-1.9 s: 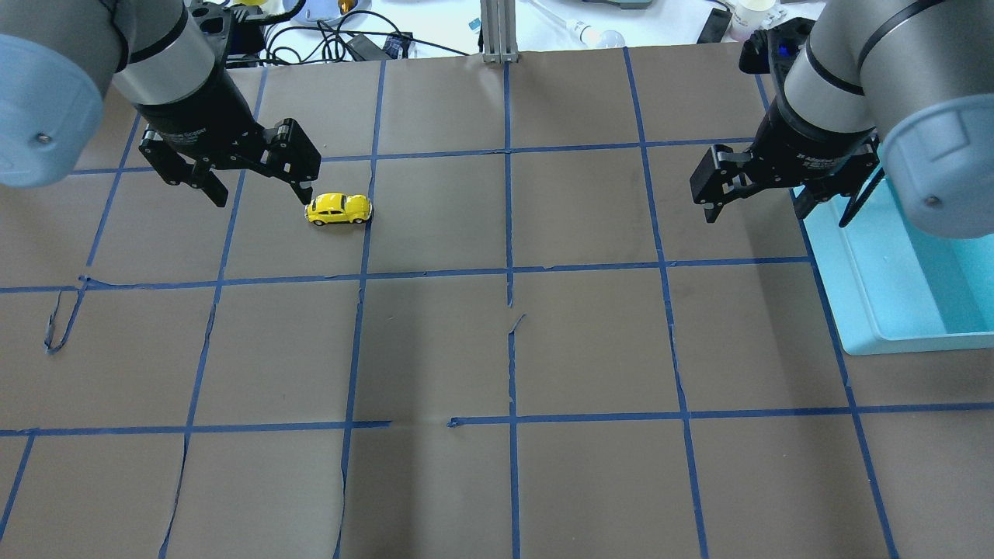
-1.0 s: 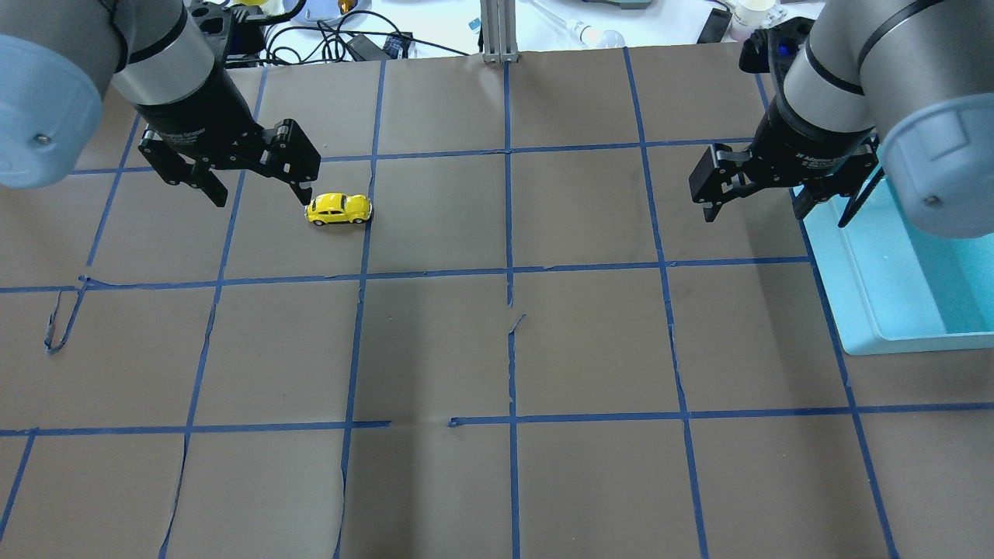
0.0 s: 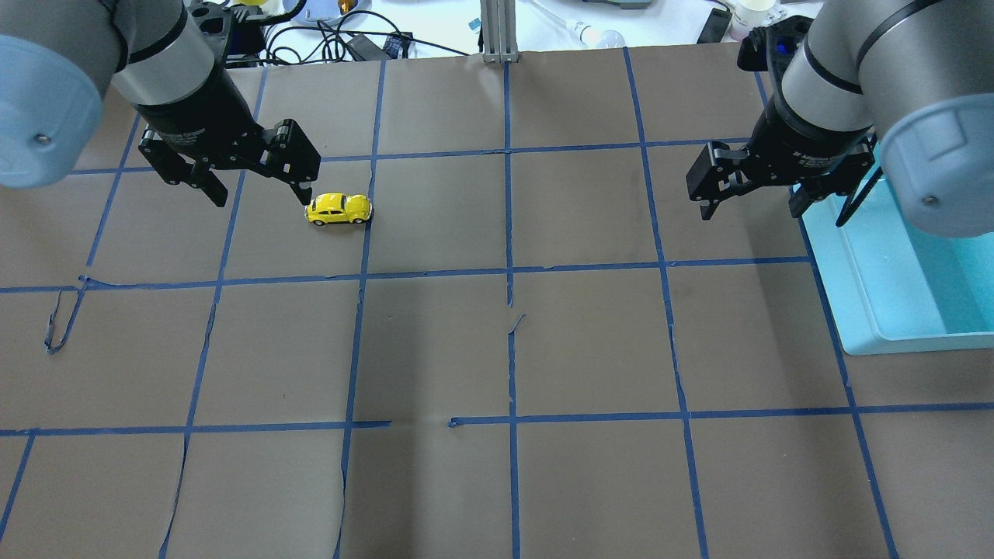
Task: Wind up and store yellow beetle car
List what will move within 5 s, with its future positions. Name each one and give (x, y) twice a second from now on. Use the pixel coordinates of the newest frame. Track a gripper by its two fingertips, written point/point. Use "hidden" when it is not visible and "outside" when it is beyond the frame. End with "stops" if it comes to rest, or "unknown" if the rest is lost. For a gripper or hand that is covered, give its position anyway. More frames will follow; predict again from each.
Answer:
robot's left gripper: (229, 201)/(306, 199) (228, 201)/(305, 198) (228, 202)/(304, 199) (228, 202)/(305, 199) (241, 183)/(311, 190) (282, 145)/(326, 178) (305, 143)/(312, 189) (327, 168)/(319, 211) (336, 181)/(326, 221) (338, 186)/(330, 223) (338, 195)/(334, 214)

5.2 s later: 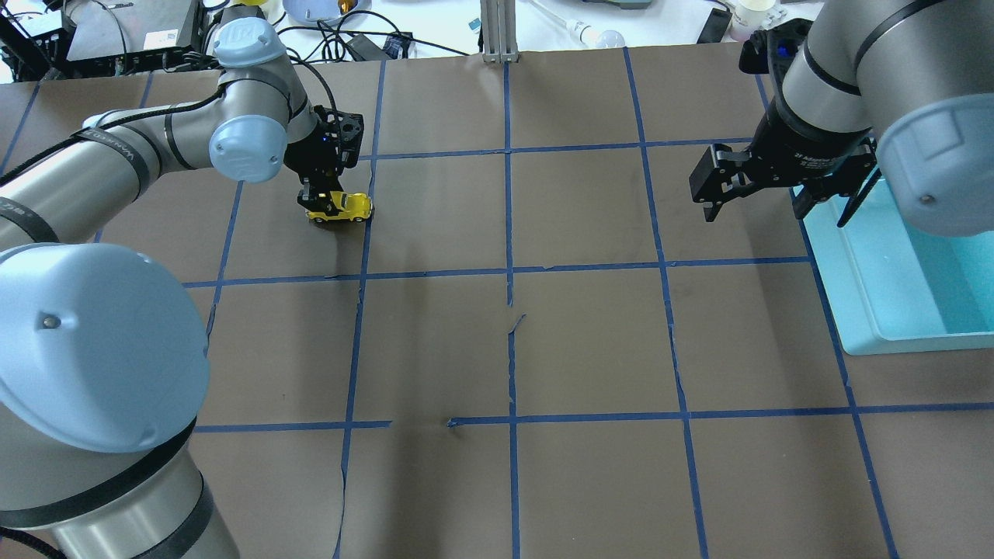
yellow beetle toy car: (340, 206) (339, 206) (331, 206) (314, 206) (294, 205) (284, 205) (280, 205) (280, 205) (293, 204) (363, 205) (487, 209)
robot's left gripper: (338, 195)/(334, 214) (337, 195)/(334, 213) (331, 195)/(327, 213) (312, 196)/(307, 214) (293, 194)/(288, 212) (283, 195)/(277, 213) (280, 194)/(275, 212) (280, 193)/(274, 212) (278, 189)/(271, 215) (276, 178)/(265, 219) (274, 178)/(265, 219)

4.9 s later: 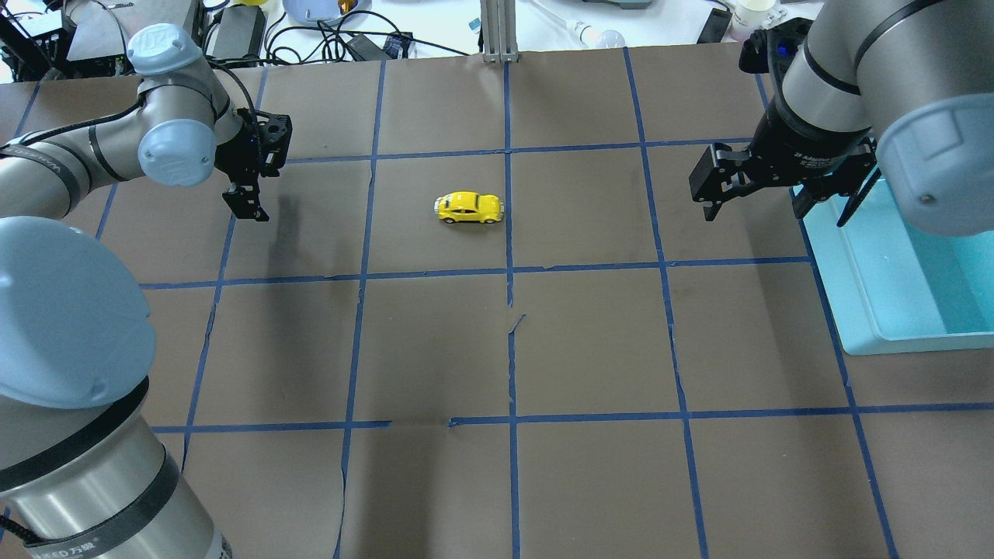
yellow beetle toy car: (469, 208) (613, 212) (709, 214) (727, 214) (727, 214) (727, 214) (727, 214) (728, 212) (729, 208) (734, 195) (787, 162)
robot's left gripper: (274, 178)/(265, 219) (270, 173)/(270, 215) (245, 159)/(267, 199) (219, 154)/(269, 184) (234, 187)/(307, 189) (245, 200)/(322, 188) (233, 186)/(311, 172) (212, 174)/(293, 162) stops
robot's right gripper: (712, 212)/(794, 209) (712, 213)/(794, 210) (710, 210)/(791, 206) (700, 195)/(771, 176) (695, 197)/(741, 159) (718, 203)/(741, 158) (729, 213)/(742, 168) (722, 228)/(733, 186) (723, 225)/(729, 197) (727, 204)/(731, 183) (768, 163)/(771, 139)

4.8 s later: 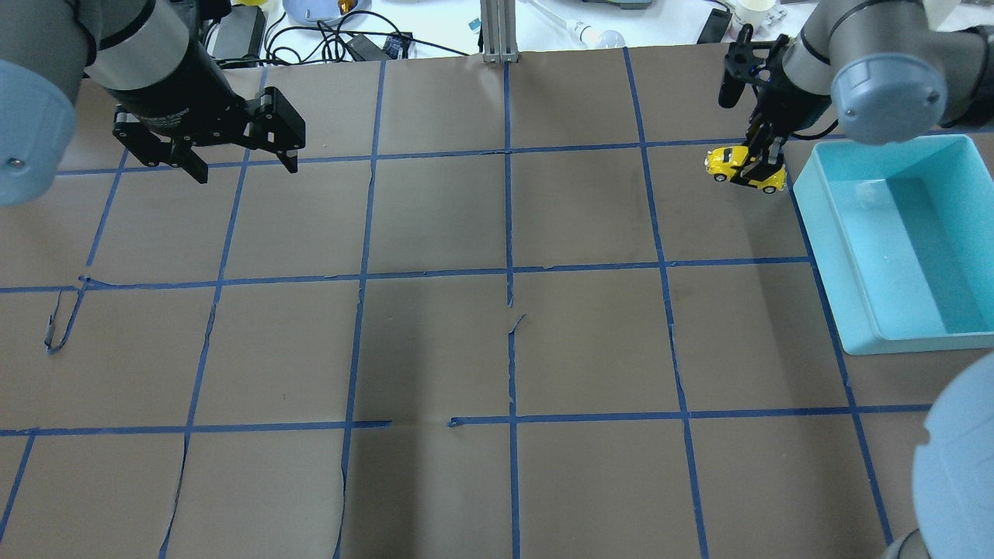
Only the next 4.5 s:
yellow beetle toy car: (745, 168) (850, 152) (902, 191) (919, 222) (909, 235) (899, 243) (888, 251) stops
robot's right gripper: (741, 177)/(744, 153) (844, 159)/(843, 135) (923, 195)/(917, 171) (922, 230)/(916, 208) (914, 236)/(907, 214) (907, 236)/(896, 209) (928, 224)/(915, 176) (949, 211)/(974, 169) (879, 171)/(952, 154) (760, 169)/(843, 165)

